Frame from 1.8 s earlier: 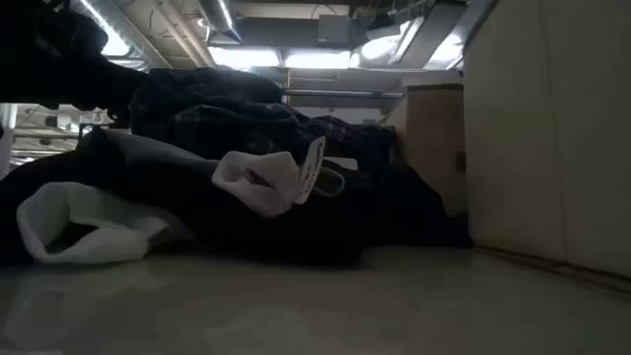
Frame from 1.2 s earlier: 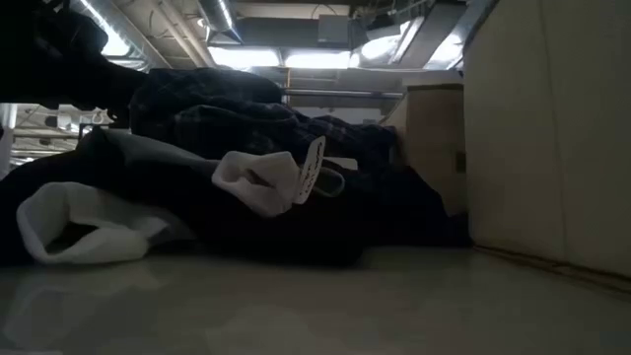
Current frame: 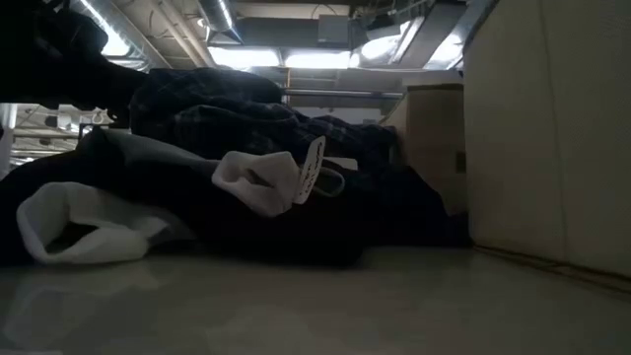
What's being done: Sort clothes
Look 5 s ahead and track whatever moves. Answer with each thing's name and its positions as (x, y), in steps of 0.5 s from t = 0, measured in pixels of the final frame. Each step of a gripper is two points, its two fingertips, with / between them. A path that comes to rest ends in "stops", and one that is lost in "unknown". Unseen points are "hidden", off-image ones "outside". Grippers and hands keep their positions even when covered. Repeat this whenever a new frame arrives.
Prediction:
robot's left gripper: (160, 86)/(160, 86) (160, 86)/(160, 86) (160, 86)/(160, 86) (160, 86)/(160, 86) (159, 45)/(159, 45) outside (152, 16)/(152, 16) (155, 27)/(155, 27) stops
robot's right gripper: (498, 26)/(496, 26) (498, 26)/(496, 26) (498, 26)/(496, 26) (498, 26)/(496, 26) outside outside outside outside (277, 19)/(266, 7) (277, 93)/(257, 77) (252, 124)/(236, 108)

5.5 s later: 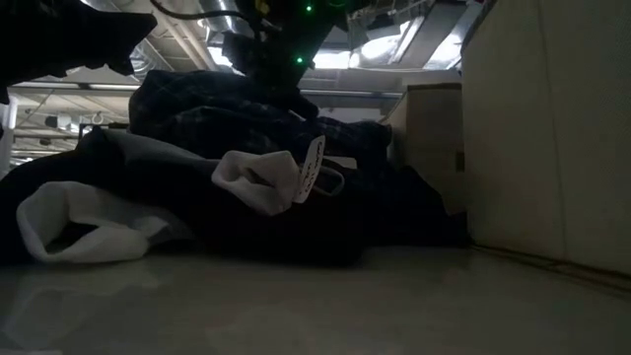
dark plaid shirt: (252, 122) (258, 99) (278, 84) (315, 77) (360, 78) (382, 96) (383, 116) (380, 129) stops
robot's right gripper: (242, 125)/(240, 124) (243, 56)/(243, 56) outside outside outside outside outside (465, 40)/(464, 40) (463, 80)/(458, 75) (418, 6)/(413, 6) (435, 43)/(425, 33)

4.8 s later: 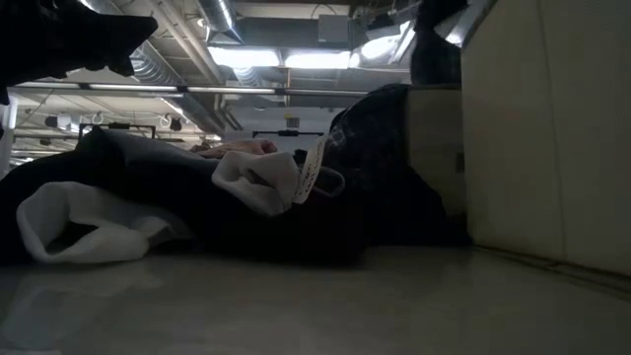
dark plaid shirt: (385, 124) (375, 134) (375, 134) (376, 135) (374, 133) (378, 115) (402, 81) (438, 51) (454, 68) hidden hidden
robot's right gripper: (406, 26)/(401, 20) (456, 39)/(441, 43) (354, 43)/(343, 39) (374, 111)/(358, 99) (368, 128)/(358, 117) (366, 108)/(364, 107) (382, 44)/(382, 43) (424, 16)/(424, 15) (448, 104)/(447, 103) (451, 101)/(447, 96) (394, 49)/(395, 45)

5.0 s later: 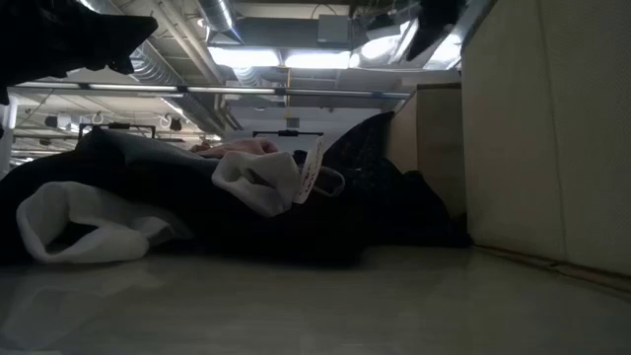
black sock: (358, 143) (357, 144) (352, 147) (352, 146) (353, 146) (353, 134) (387, 76) (424, 67) hidden hidden hidden
beige fabric bin: (456, 159) (455, 160) (444, 162) stops
robot's right gripper: (394, 49)/(395, 45) (362, 113)/(359, 104) (352, 116)/(350, 103) (330, 102)/(331, 89) (351, 138)/(347, 125) (345, 104)/(345, 103) outside (438, 15)/(438, 14) (454, 93)/(452, 90) (411, 39)/(410, 36) (313, 1)/outside

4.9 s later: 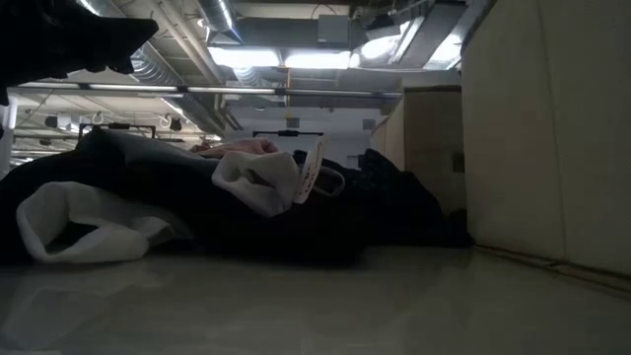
dark garment with gray lining: (301, 185) (301, 185) (301, 185) (296, 166) (289, 142) (295, 118) (342, 94) (383, 75) (404, 87) (389, 115) (377, 125)
pink garment: (242, 163) (242, 163) (242, 163) hidden hidden hidden (274, 163) (351, 189) stops
robot's left gripper: (156, 29)/(156, 29) (159, 42)/(159, 42) (161, 90)/(161, 90) (162, 92)/(162, 92) (161, 92)/(161, 92) (161, 92)/(161, 92) (161, 53)/(161, 53) outside outside outside outside
robot's right gripper: outside (254, 94)/(237, 84) (252, 167)/(233, 151) (246, 171)/(242, 167) (253, 89)/(252, 88) outside outside outside outside (444, 78)/(444, 77) (464, 103)/(462, 103)

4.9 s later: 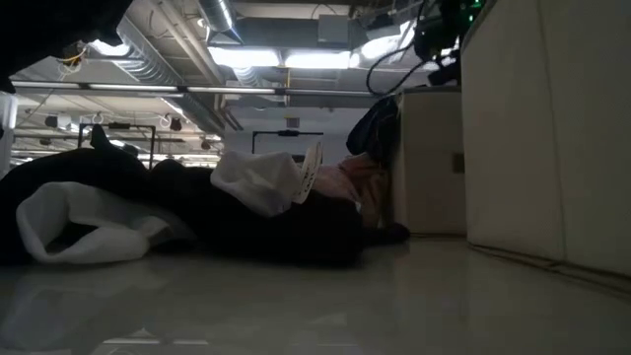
black sock: (385, 138) (385, 138) (385, 138) (385, 138) (385, 138) (385, 138) (385, 138) (386, 138) (394, 140) (392, 136) (368, 82)
robot's right gripper: (463, 115)/(462, 114) (396, 61)/(392, 63) (396, 100)/(394, 99) (459, 92)/(459, 92) (486, 113)/(481, 113) (403, 43)/(399, 46) (357, 62)/(348, 59) (374, 102)/(362, 96) (383, 110)/(376, 106) (382, 109)/(381, 108) (360, 25)/(360, 25)

